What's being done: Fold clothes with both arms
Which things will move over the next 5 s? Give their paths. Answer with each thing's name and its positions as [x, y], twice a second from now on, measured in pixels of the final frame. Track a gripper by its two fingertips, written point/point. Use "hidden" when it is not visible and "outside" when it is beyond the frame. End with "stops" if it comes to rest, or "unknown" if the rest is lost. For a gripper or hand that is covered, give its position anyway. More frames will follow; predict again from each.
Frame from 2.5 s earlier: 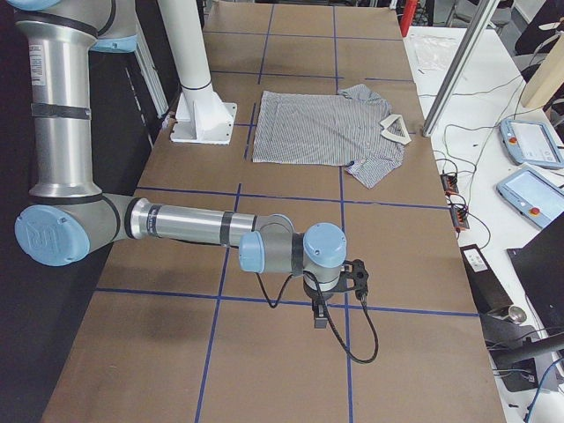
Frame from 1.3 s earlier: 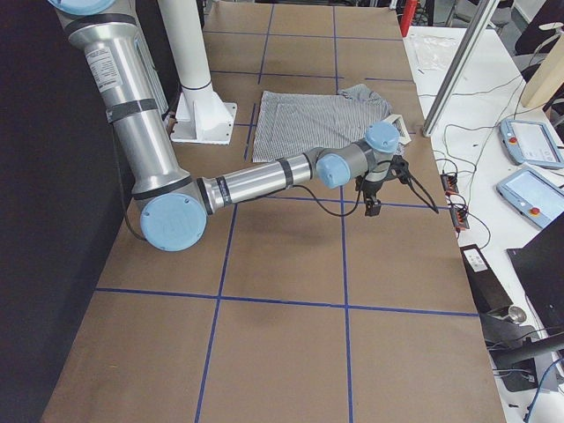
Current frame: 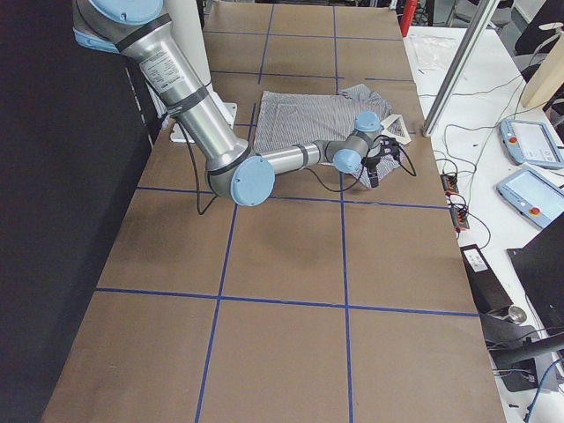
robot's right gripper: [369, 169]/[374, 187] [367, 176]/[371, 192] [368, 180]/[370, 192] [371, 183]/[371, 183] [371, 160]/[371, 160] [367, 134]/[367, 135] [367, 133]/[368, 133] [364, 126]/[367, 132] [360, 112]/[365, 126] [371, 120]/[377, 135] [365, 133]/[371, 149]

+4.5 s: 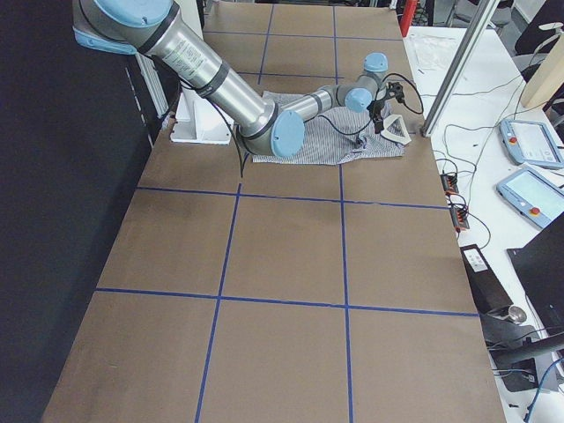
robot's left gripper: outside/[357, 4] outside/[358, 3] outside/[358, 3] outside/[358, 3] outside/[358, 3] outside/[359, 3] outside/[359, 3] [362, 20]/[361, 26] [365, 51]/[367, 58] [364, 73]/[366, 82] [363, 80]/[365, 90]
robot's right gripper: [372, 118]/[377, 134] [366, 132]/[371, 148] [362, 135]/[368, 151] [358, 136]/[363, 152] [353, 135]/[358, 151] [343, 128]/[348, 144] [336, 120]/[341, 136] [340, 106]/[344, 121] [341, 111]/[345, 126] [343, 113]/[347, 129] [344, 114]/[348, 130]

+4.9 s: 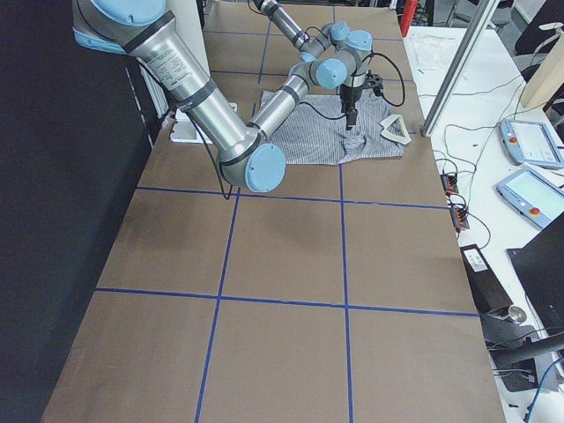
robot's left gripper: [363, 80]/[365, 89] [363, 80]/[364, 90] [363, 81]/[364, 90] [363, 82]/[364, 90] [362, 83]/[363, 91] [363, 87]/[363, 89] [366, 85]/[366, 85] [362, 107]/[362, 108] [365, 116]/[365, 117] [365, 113]/[368, 118] [352, 100]/[355, 108]
robot's right gripper: [343, 114]/[348, 130] [345, 115]/[349, 130] [345, 115]/[350, 131] [345, 114]/[350, 130] [345, 114]/[350, 130] [345, 114]/[350, 129] [344, 114]/[349, 130] [343, 113]/[348, 129] [342, 113]/[347, 129] [342, 114]/[346, 129] [329, 112]/[331, 129]

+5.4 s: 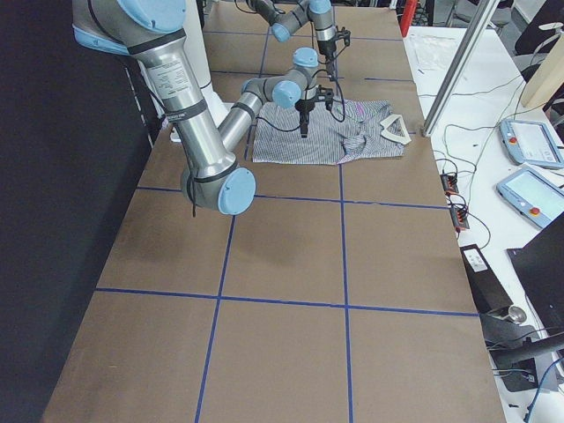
robot's left gripper: [333, 73]/[333, 83] [319, 52]/[316, 61] [315, 48]/[311, 56] [315, 47]/[311, 56] [315, 47]/[311, 55] [315, 47]/[311, 55] [315, 47]/[311, 55] [307, 51]/[307, 58] stops
robot's right gripper: [305, 121]/[305, 137] [278, 136]/[275, 153] [265, 145]/[260, 160] [262, 148]/[257, 162] [262, 150]/[258, 163] [262, 156]/[261, 160] [262, 157]/[262, 157] [262, 156]/[262, 156] [263, 151]/[259, 161] [262, 151]/[256, 166] [259, 150]/[253, 165]

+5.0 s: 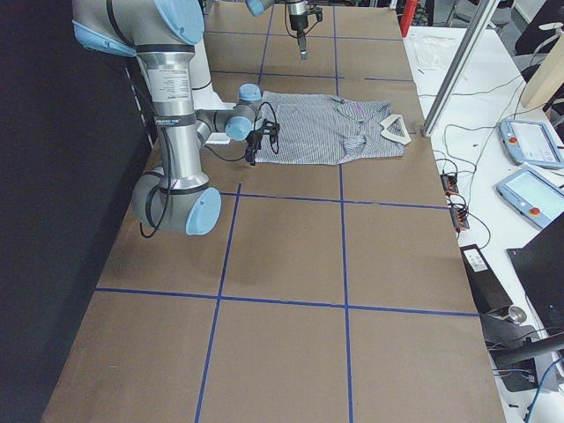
robot's left gripper: [303, 53]/[304, 60] [303, 53]/[304, 60] [303, 53]/[304, 60] [303, 53]/[304, 60] [303, 53]/[304, 61] [285, 65]/[289, 73] [266, 78]/[271, 87] [264, 83]/[269, 93] [262, 87]/[267, 97] stops
robot's right gripper: [259, 150]/[253, 165] [257, 150]/[252, 165] [257, 152]/[252, 165] [255, 158]/[254, 161] [255, 158]/[254, 159] [256, 152]/[256, 152] [257, 148]/[257, 148] stops

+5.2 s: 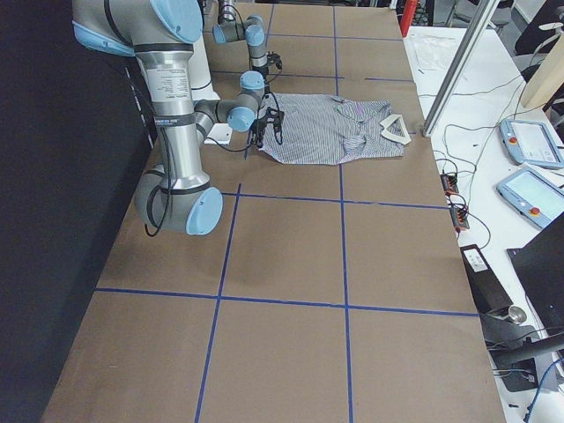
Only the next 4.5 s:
robot's left gripper: [263, 91]/[267, 99] [264, 93]/[266, 98] [265, 95]/[265, 95] [263, 91]/[264, 92] [247, 79]/[247, 79] [240, 73]/[240, 74] [267, 68]/[268, 68] [304, 72]/[304, 72] [332, 78]/[333, 78] [343, 84]/[343, 84]
robot's right gripper: [260, 147]/[260, 147] [261, 147]/[260, 147] [261, 147]/[261, 148] [257, 143]/[257, 144] [237, 138]/[236, 139] [235, 132]/[235, 132] [277, 128]/[277, 128] [317, 132]/[317, 133] [349, 139]/[349, 140] [365, 144]/[365, 144]

